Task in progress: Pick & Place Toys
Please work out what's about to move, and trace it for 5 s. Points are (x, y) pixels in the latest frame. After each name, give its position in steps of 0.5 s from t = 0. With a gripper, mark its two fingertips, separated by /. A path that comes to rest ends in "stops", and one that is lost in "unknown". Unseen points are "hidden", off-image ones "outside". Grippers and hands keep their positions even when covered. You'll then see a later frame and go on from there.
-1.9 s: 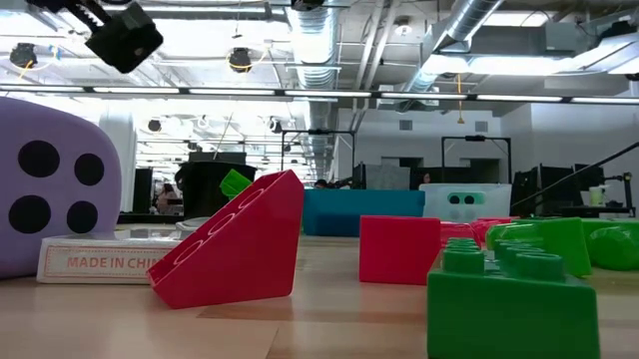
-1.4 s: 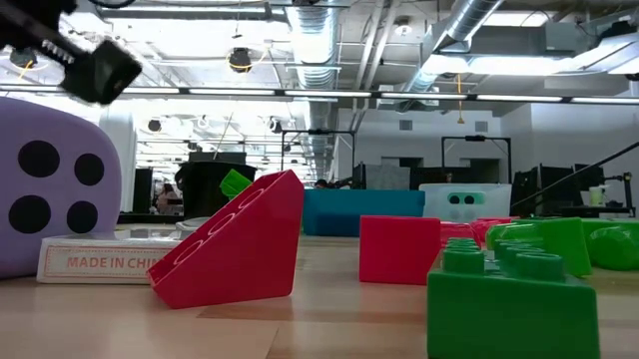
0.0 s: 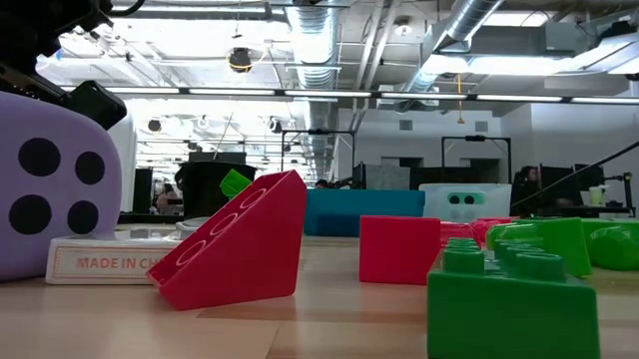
purple foam die: (36, 185) (21, 185) (13, 182) (15, 183) (53, 133) (100, 69) (159, 16) (268, 8) (402, 82) (542, 176) (557, 200)
lime green building block: (541, 247) (541, 247) (541, 247) (541, 247) (541, 247) (541, 247) (541, 247) (541, 247) (556, 248) (573, 249) (577, 249)
robot's left gripper: (67, 171)/outside (46, 155)/outside (28, 200)/outside (15, 201)/outside (2, 184)/outside (56, 54)/outside (174, 20)/outside (258, 5)/outside (280, 1)/outside outside outside
robot's right gripper: outside outside outside outside outside outside outside outside outside outside (422, 16)/(449, 38)

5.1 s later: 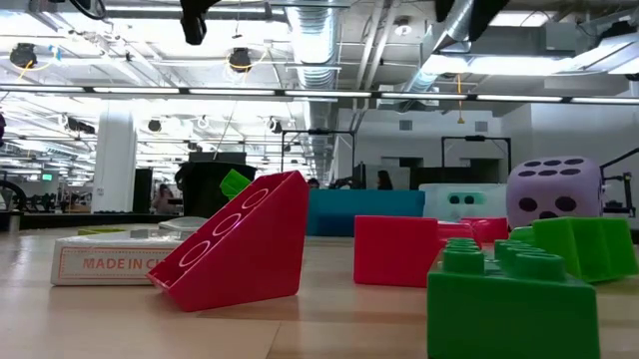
robot's right gripper: (439, 24)/(468, 43) (452, 35)/(486, 49) (491, 71)/(528, 79) (537, 119)/(566, 114) (533, 130)/(555, 126) (517, 135)/(539, 130) (511, 137)/(529, 133) (559, 162)/(575, 148) (560, 175)/(574, 160) (575, 195)/(584, 173) (558, 202)/(568, 175)

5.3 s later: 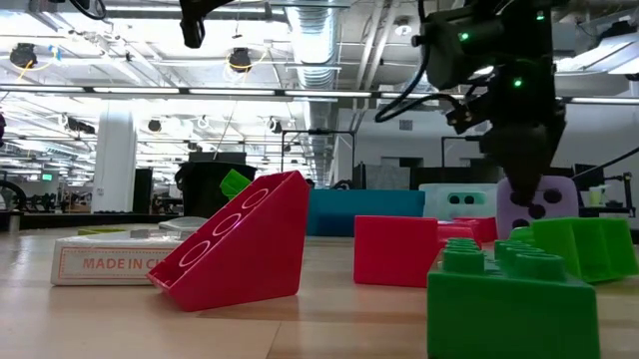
purple foam die: (537, 211) (536, 211) (533, 211) (528, 211) (522, 210) stops
robot's right gripper: (524, 206)/(538, 182) (526, 216)/(543, 188) (524, 216)/(544, 193) (533, 200)/(555, 180) (493, 143)/(510, 133) (469, 149)/(495, 143) (467, 153)/(518, 143) (480, 151)/(544, 135) (506, 176)/(573, 155) (483, 181)/(548, 166) (474, 183)/(537, 169)

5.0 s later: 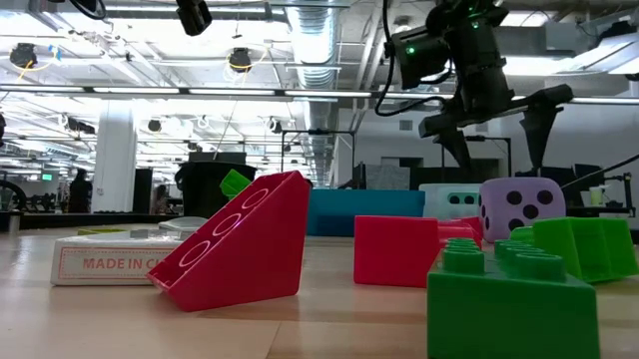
purple foam die: (522, 211) (532, 211) (542, 211) (543, 211) (543, 211) (515, 211) (493, 210) (493, 210) (491, 210) (493, 210) (496, 211)
robot's right gripper: (474, 183)/(537, 169) (507, 205)/(575, 186) (506, 207)/(571, 190) (516, 217)/(580, 199) (519, 213)/(567, 199) (489, 172)/(523, 163) (480, 147)/(493, 144) (464, 168)/(527, 157) (466, 182)/(523, 174) (414, 121)/(472, 132) (395, 132)/(472, 154)

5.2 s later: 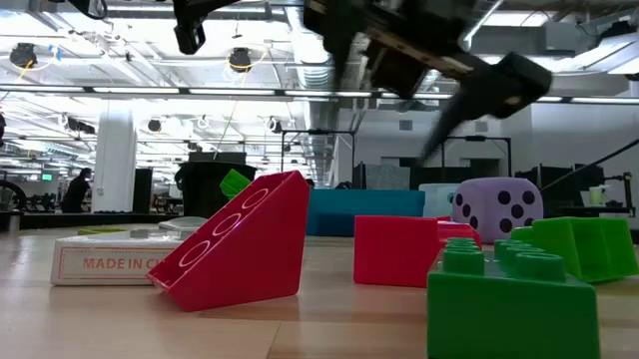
red square building block: (409, 250) (409, 250) (409, 250) (409, 250) (409, 250) (409, 250) (405, 251) (384, 252) (363, 254) (354, 254) (354, 254)
red sloped building block: (241, 248) (241, 248) (241, 248) (241, 248) (241, 248) (241, 248) (239, 248) (234, 249) (228, 249) stops
dark green studded brick: (509, 303) (509, 303) (509, 303) (509, 303) (509, 303) (509, 303) (511, 303) (519, 305) (528, 306) stops
robot's right gripper: (330, 128)/(418, 169) (249, 122)/(335, 180) (265, 99)/(345, 153) (327, 141)/(421, 182) (349, 150)/(447, 187) (364, 164)/(459, 193) (353, 195)/(445, 220) (334, 212)/(431, 242) (322, 204)/(421, 238) (314, 199)/(414, 235) (324, 204)/(426, 238)

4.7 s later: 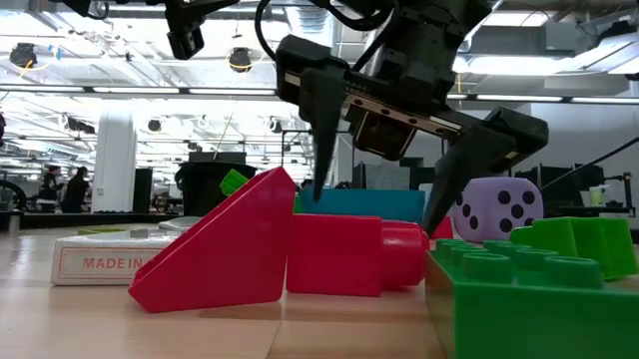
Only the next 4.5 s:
red square building block: (354, 254) (354, 254) (326, 258) (348, 230) (391, 105) (388, 40) (332, 55) (299, 63) (289, 48) (279, 34)
red sloped building block: (226, 249) (226, 249) (187, 248) stops
robot's left gripper: (238, 0)/outside (238, 0)/outside (237, 6)/outside (237, 7)/outside (237, 8)/outside (248, 22)/outside (241, 21)/outside (209, 52)/(215, 32) (229, 63)/(239, 35) (233, 54)/(243, 22)
robot's right gripper: (321, 202)/(423, 237) (310, 195)/(412, 234) (275, 249)/(391, 287) (295, 218)/(384, 246) (342, 64)/(399, 92) (375, 24)/(404, 47) (316, 33)/(338, 55) (280, 36)/(299, 65) (276, 20)/(293, 52) (272, 13)/(289, 46)

